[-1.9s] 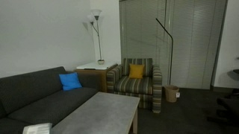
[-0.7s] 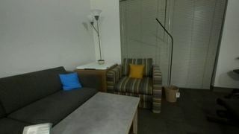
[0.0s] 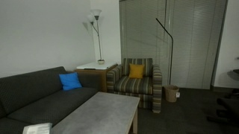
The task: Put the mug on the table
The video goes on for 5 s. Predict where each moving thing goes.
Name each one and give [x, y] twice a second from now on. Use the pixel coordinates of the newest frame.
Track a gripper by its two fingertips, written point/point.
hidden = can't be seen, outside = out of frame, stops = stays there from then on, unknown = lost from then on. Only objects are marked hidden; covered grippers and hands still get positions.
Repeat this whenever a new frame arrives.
black robot gripper: outside outside outside outside outside outside [2, 103]/[0, 104] [13, 122]/[10, 123] outside outside outside

